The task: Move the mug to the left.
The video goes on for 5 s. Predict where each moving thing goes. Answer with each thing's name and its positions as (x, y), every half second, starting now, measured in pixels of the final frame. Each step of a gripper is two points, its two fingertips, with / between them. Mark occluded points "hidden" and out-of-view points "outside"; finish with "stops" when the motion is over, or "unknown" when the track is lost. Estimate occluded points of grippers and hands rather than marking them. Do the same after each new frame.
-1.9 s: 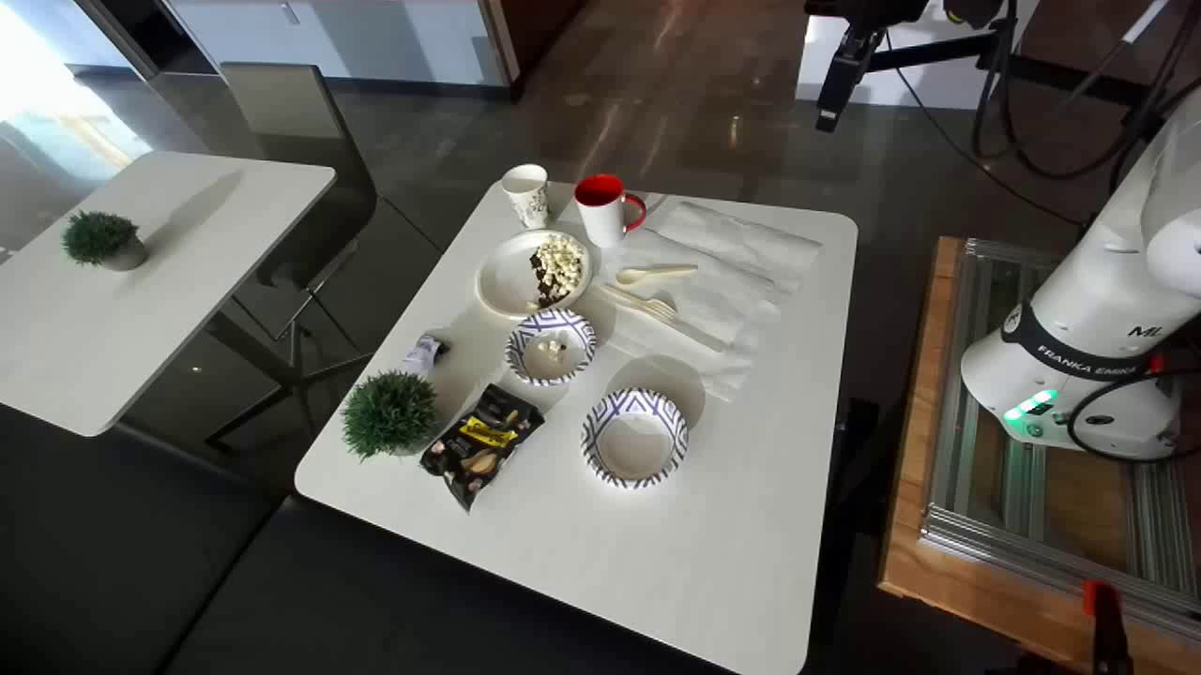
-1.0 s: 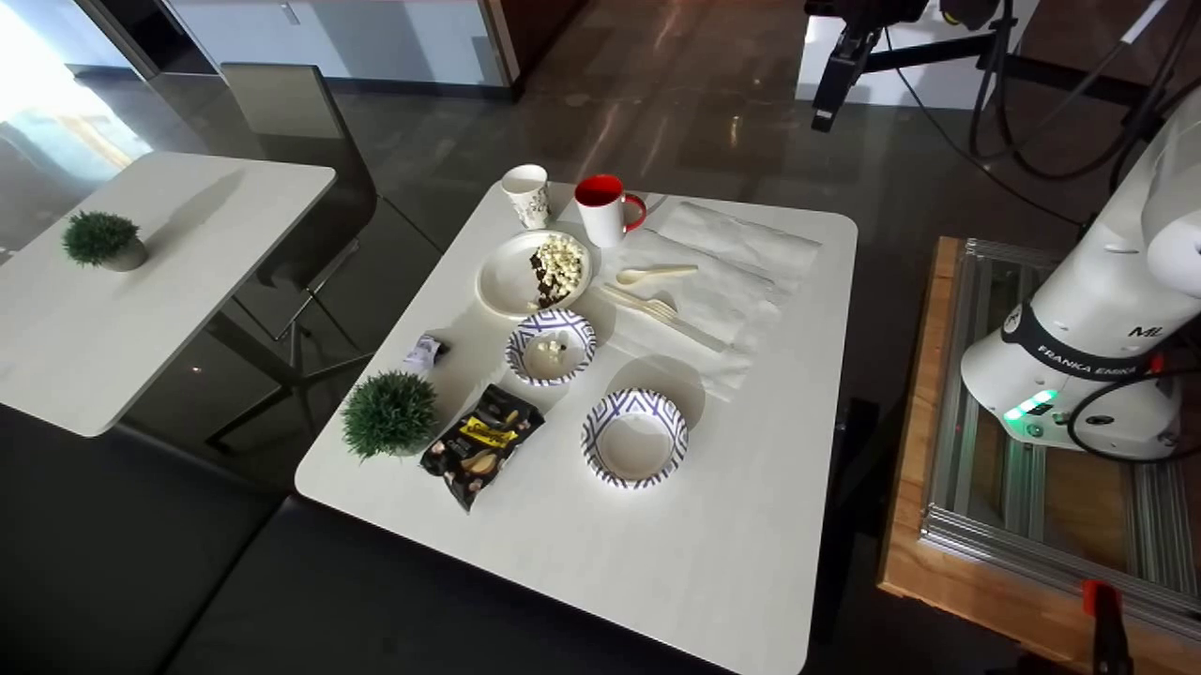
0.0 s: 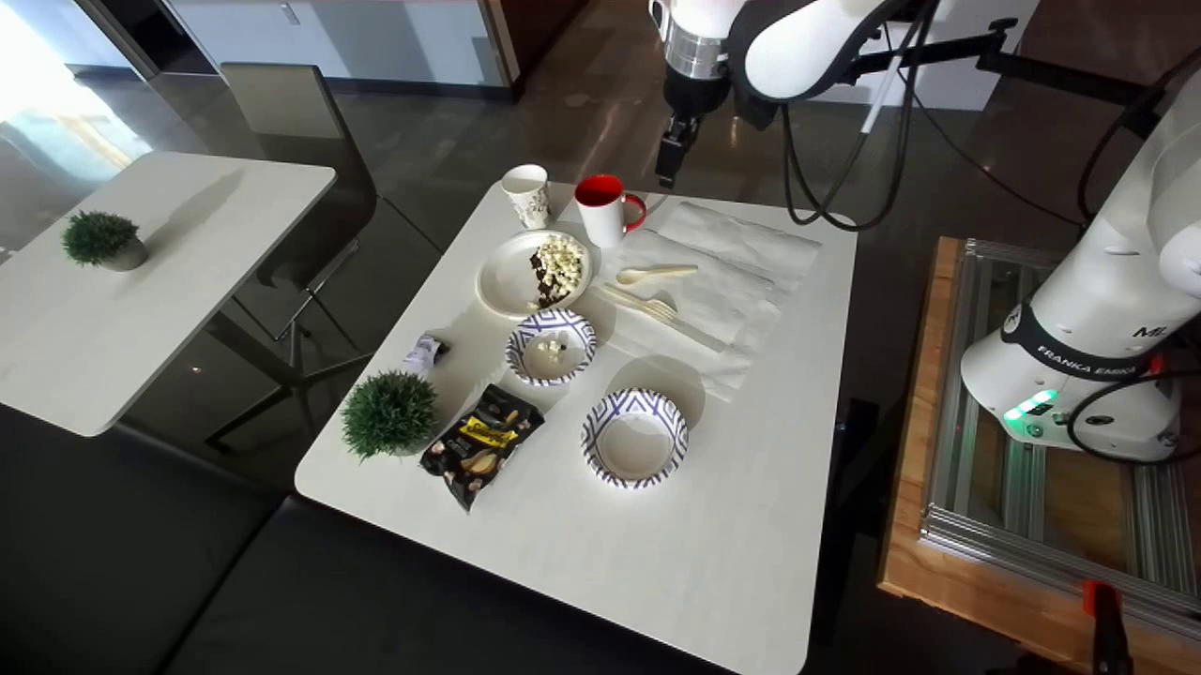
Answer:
gripper: (686, 142)/(665, 184) (652, 176)/(633, 213) (644, 192)/(624, 226) (644, 194)/(624, 228) (644, 189)/(627, 223) (634, 190)/(622, 218) (630, 197)/(625, 211) (628, 199)/(626, 207) (628, 203)/(625, 210) (636, 196)/(632, 203) (642, 191)/(637, 198)

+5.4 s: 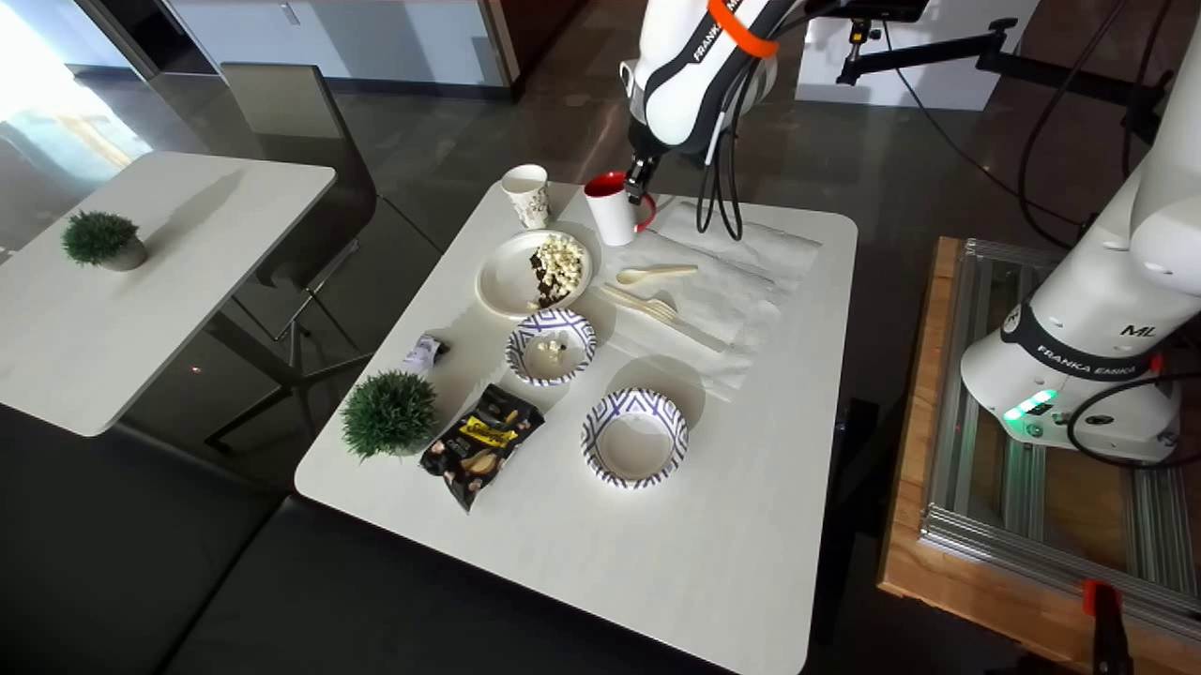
gripper: (639, 195)/(635, 202) (635, 201)/(631, 208) (632, 207)/(628, 214) (632, 212)/(628, 219) (648, 209)/(636, 230) (677, 153)/(647, 178) (645, 169)/(616, 184) (631, 189)/(603, 202) (630, 190)/(605, 201) (615, 202)/(611, 204) (618, 192)/(614, 193)

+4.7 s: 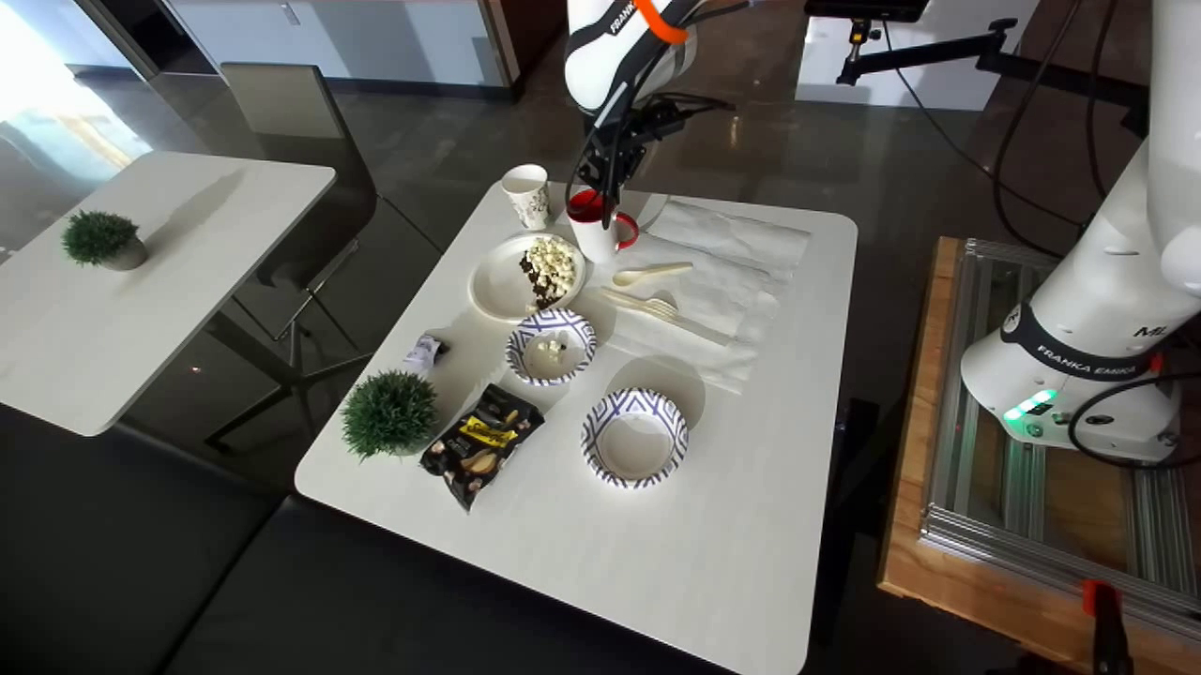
white mug with red interior and handle: (597, 225) (606, 200) (619, 186) (633, 197) (647, 212) (628, 252) (557, 294) (547, 315) (522, 377) (510, 430) (512, 459)
gripper: (614, 202)/(611, 203) (623, 178)/(619, 179) (633, 156)/(630, 158) (647, 166)/(646, 169) (654, 177)/(653, 180) (631, 209)/(630, 212) (557, 246)/(558, 250) (541, 266)/(541, 270) (517, 328)/(519, 332) (492, 387)/(494, 392) (491, 419)/(494, 423)

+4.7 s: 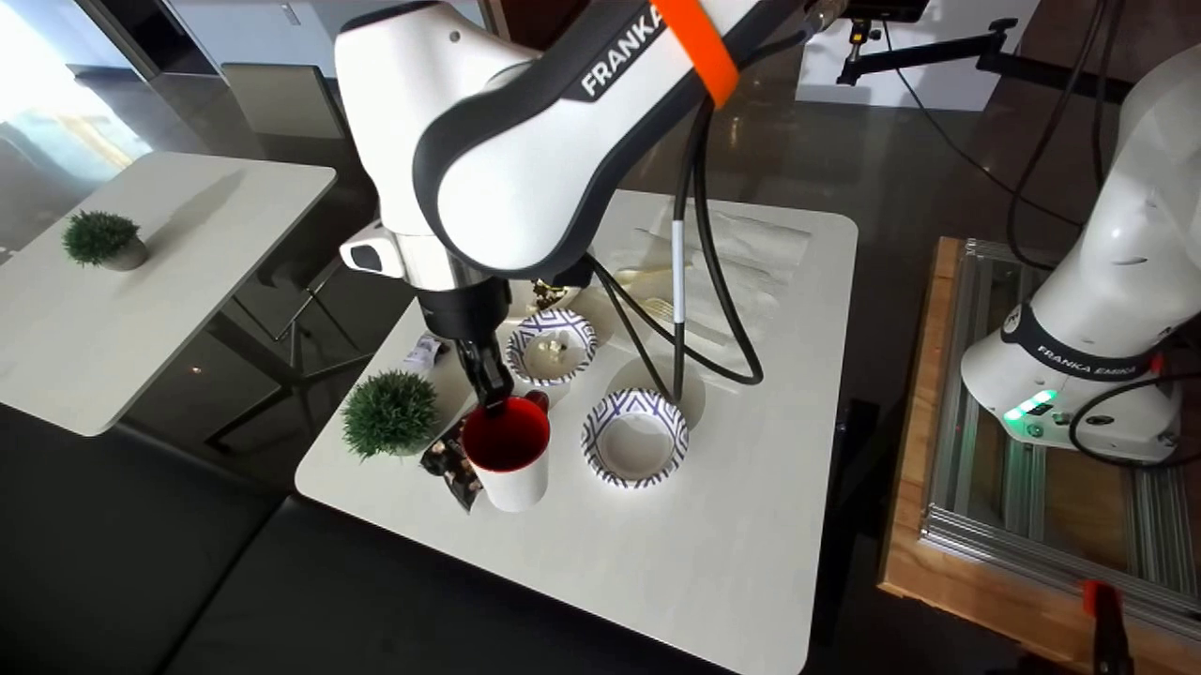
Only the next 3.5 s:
white mug with red interior and handle: (509, 450) (516, 467) (522, 482) (528, 482) (533, 482) stops
gripper: (492, 406)/(494, 410) (494, 430)/(497, 434) (504, 447)/(507, 452) (513, 452)/(516, 457) (513, 450)/(516, 455) (517, 455)/(520, 459) (504, 447)/(515, 465) (518, 373)/(535, 417)

